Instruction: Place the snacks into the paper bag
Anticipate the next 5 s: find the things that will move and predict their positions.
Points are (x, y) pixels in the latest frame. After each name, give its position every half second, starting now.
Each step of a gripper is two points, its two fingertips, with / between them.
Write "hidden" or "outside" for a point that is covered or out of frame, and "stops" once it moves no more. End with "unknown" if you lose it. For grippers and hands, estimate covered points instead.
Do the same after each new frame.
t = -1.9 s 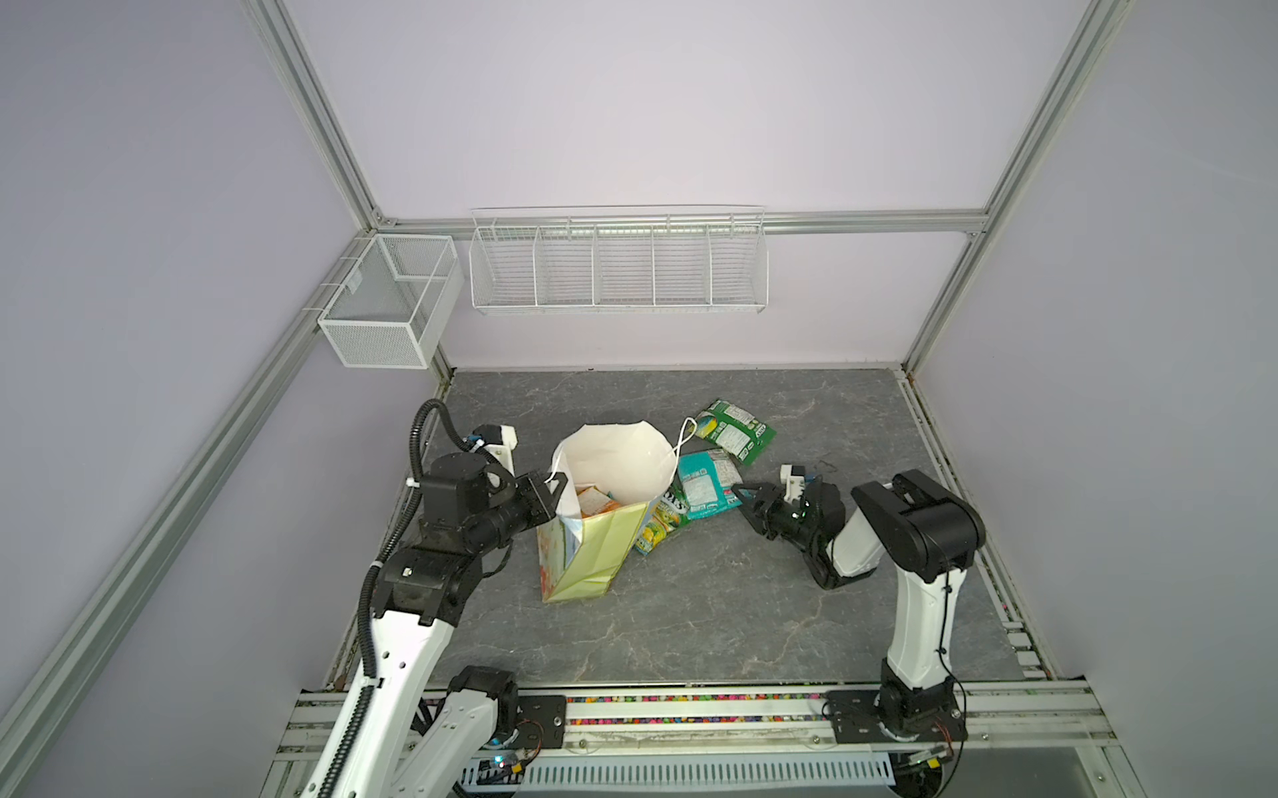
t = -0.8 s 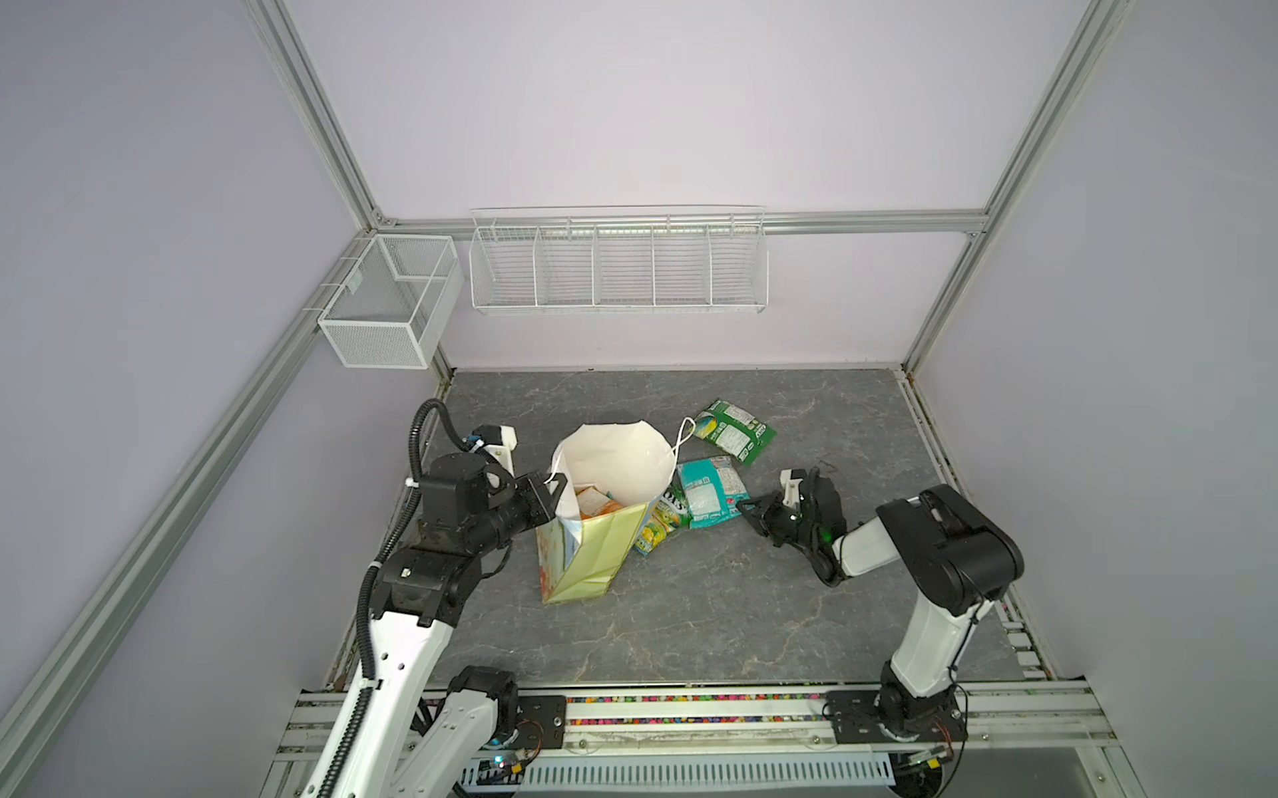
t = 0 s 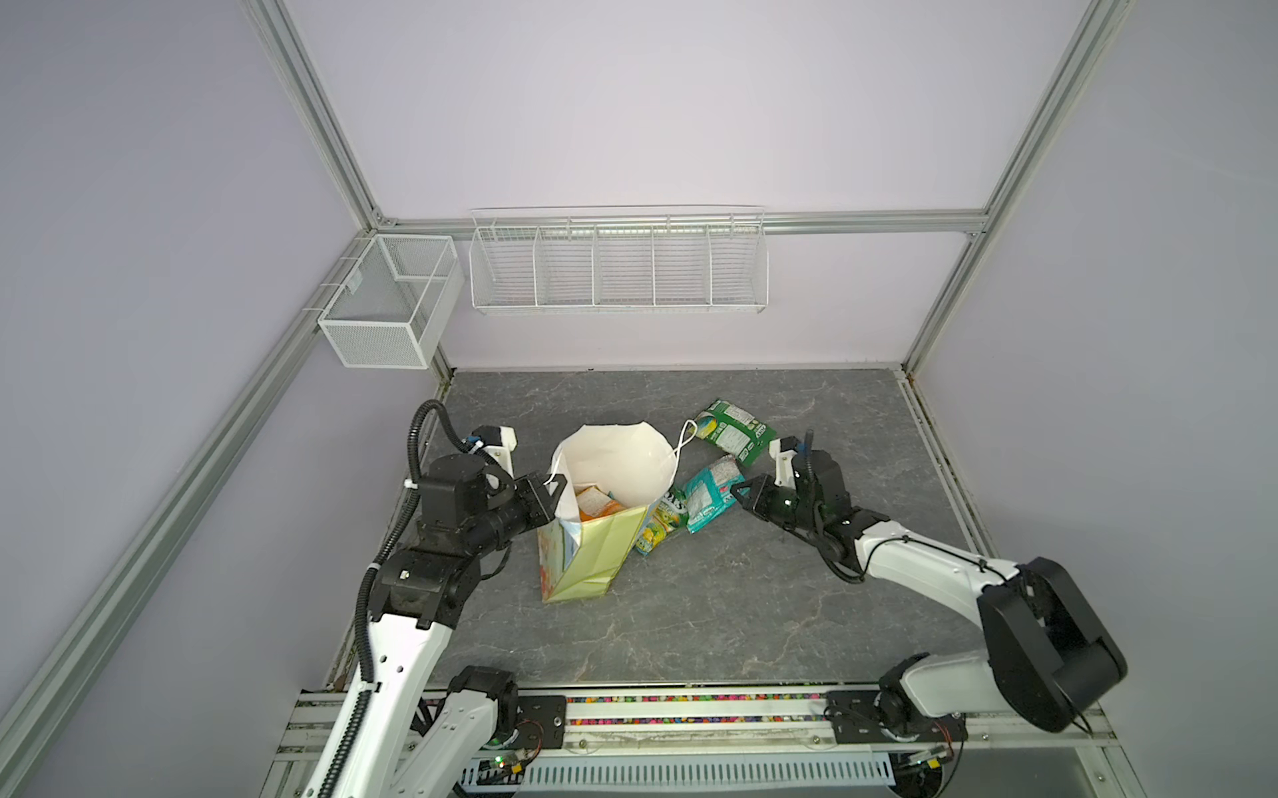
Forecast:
teal snack packet: (711, 493) (733, 499) (741, 481) (740, 471) (739, 461) (723, 460) (692, 470) (658, 478) (630, 488) (607, 501) (597, 508)
right gripper: (731, 487)/(733, 493) (745, 481)/(747, 487) (753, 461)/(753, 467) (755, 448)/(755, 454) (756, 435)/(756, 441) (738, 435)/(738, 440) (701, 440)/(701, 446) (664, 447)/(664, 453) (634, 456)/(634, 462) (609, 466)/(609, 472) (599, 472)/(599, 478)

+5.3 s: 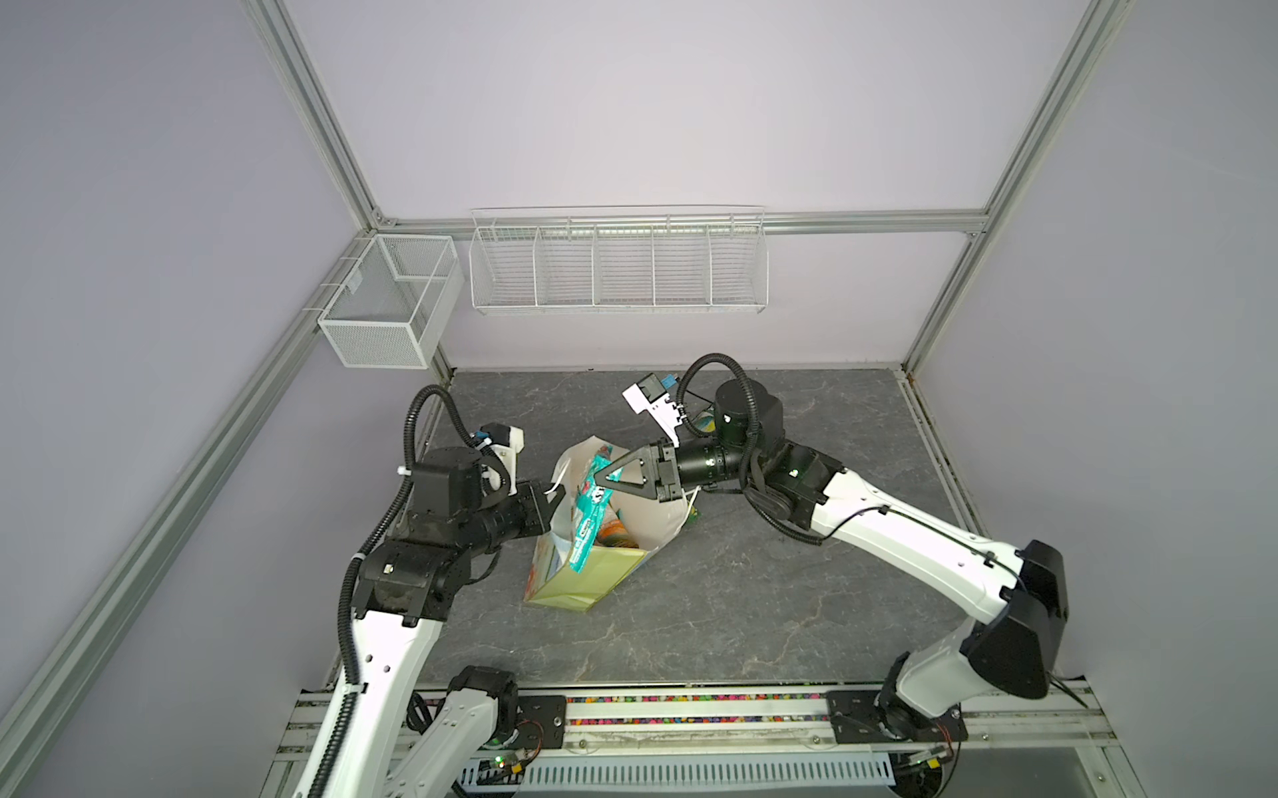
teal snack packet: (593, 511) (602, 512) (610, 513) (617, 515) (617, 515) (617, 515) (619, 515) (619, 526) (601, 519) (586, 518) (580, 521)
left gripper: (563, 487)/(559, 493) (563, 488)/(559, 494) (563, 489)/(559, 495) (563, 491)/(559, 497) (563, 491)/(559, 497) (563, 491)/(559, 497) (561, 489)/(557, 495) (554, 488)/(551, 494) (546, 489)/(546, 495) (540, 489)/(541, 495) (536, 488)/(538, 494)
right gripper: (595, 475)/(595, 481) (591, 472)/(594, 480) (605, 465)/(610, 474) (646, 450)/(652, 462) (687, 477)/(691, 485) (689, 497)/(693, 505) (687, 491)/(691, 497) (642, 486)/(644, 493) (644, 471)/(646, 479) (657, 461)/(661, 470) (686, 456)/(695, 470)

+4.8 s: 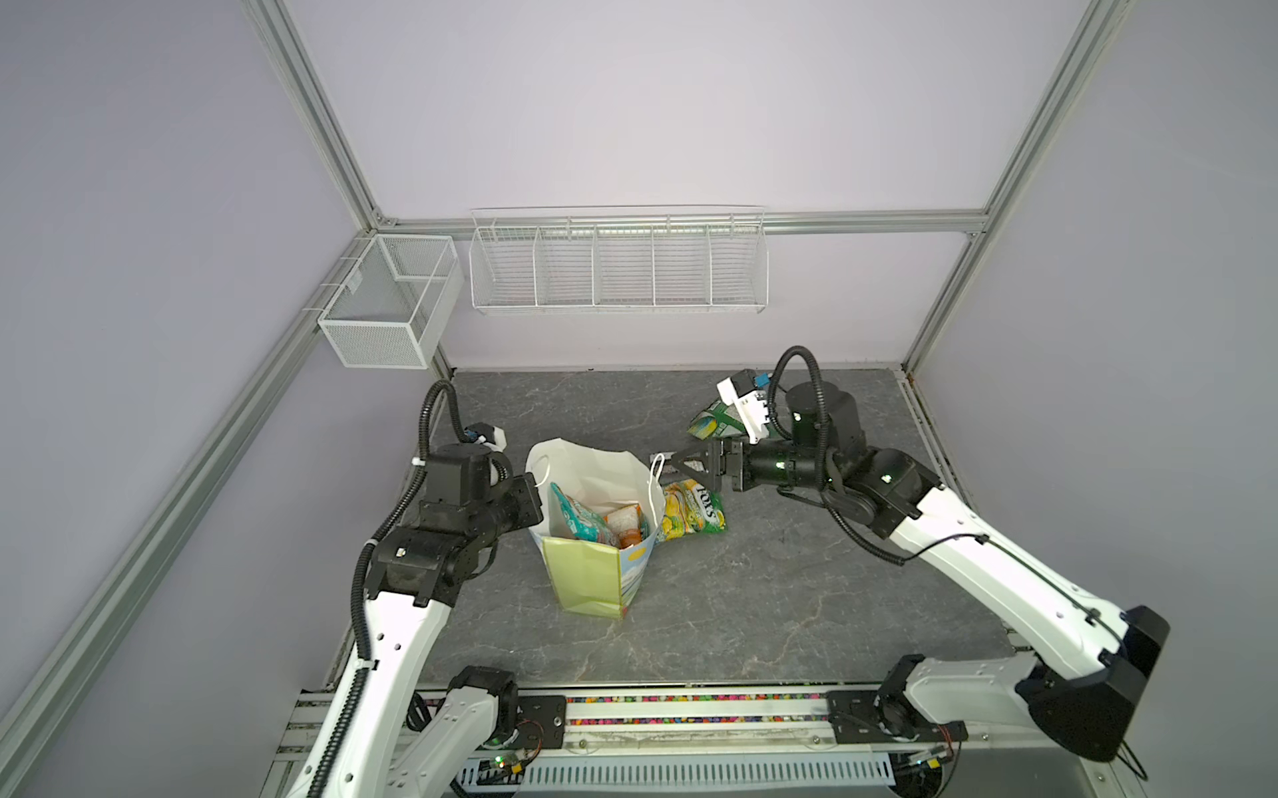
yellow-green candy packet: (691, 509) (691, 509) (691, 509) (691, 509) (691, 508) (690, 506) (687, 504) (689, 503) (694, 496) (711, 489) (731, 482)
right gripper: (669, 457)/(675, 467) (719, 455)/(735, 477) (741, 475)/(761, 499) (726, 496)/(760, 521) (717, 506)/(747, 529) (709, 510)/(732, 528) (706, 515)/(718, 525) (708, 518)/(716, 525) (712, 505)/(717, 511) (725, 488)/(728, 494) (739, 470)/(742, 476)

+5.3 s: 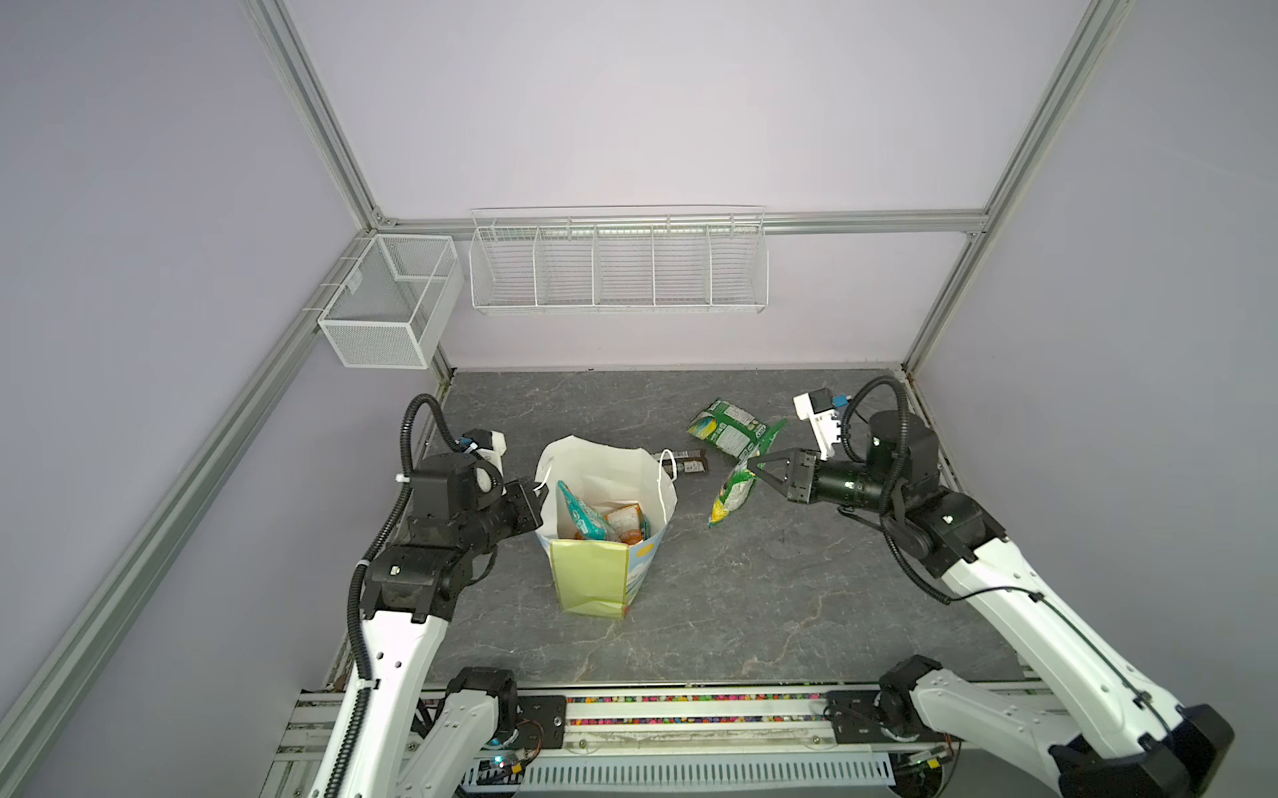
yellow-green candy packet: (741, 479) (740, 466) (740, 462) (730, 464) (695, 467) (655, 464) (617, 465) (594, 475) (590, 476) (583, 487) (586, 508)
right gripper: (747, 461)/(749, 467) (746, 458)/(748, 464) (747, 453)/(748, 460) (736, 450)/(736, 458) (698, 449)/(699, 457) (652, 442)/(654, 450) (612, 440)/(614, 448) (588, 451)/(590, 458) (582, 452)/(585, 460) (572, 454)/(575, 465) (569, 457)/(574, 468)

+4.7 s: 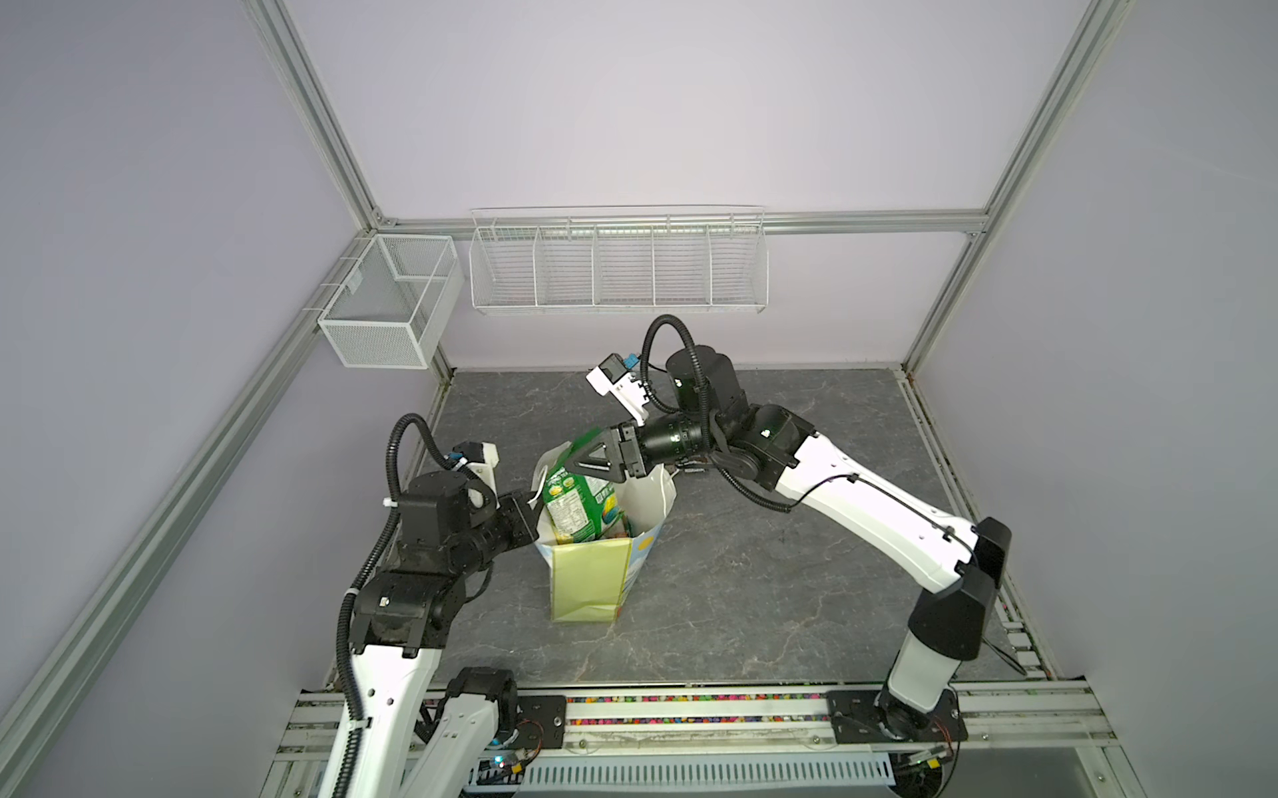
yellow-green candy packet: (577, 495) (591, 517) stops
right gripper: (565, 457)/(569, 469) (571, 457)/(577, 467) (588, 458)/(595, 468) (645, 442)/(654, 453) (690, 430)/(704, 450) (723, 434)/(750, 463) (741, 447)/(762, 484) (761, 457)/(769, 499) (763, 458)/(768, 503) (754, 454)/(755, 492) (741, 444)/(747, 481)

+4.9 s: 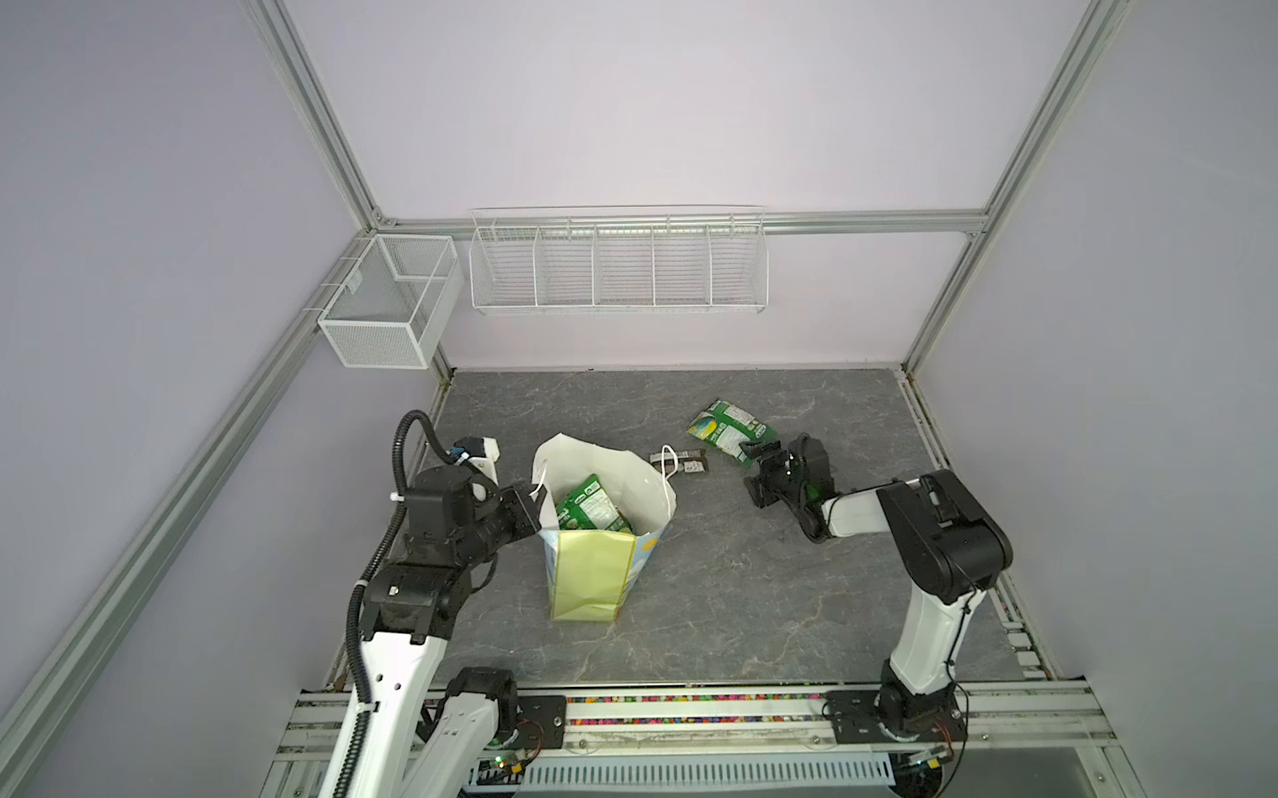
green snack packet: (733, 429) (733, 429) (733, 430) (733, 430) (733, 432) (733, 433) (753, 443) (755, 438) (735, 417) (716, 403) (705, 399)
right gripper: (741, 445)/(747, 483) (739, 440)/(745, 476) (742, 447)/(746, 475) (746, 457)/(748, 475) (746, 463)/(748, 473) (751, 456)/(753, 466) (754, 428)/(757, 437) (744, 403)/(748, 411) (725, 390)/(728, 398) (709, 382)/(711, 390) (701, 379)/(703, 387)

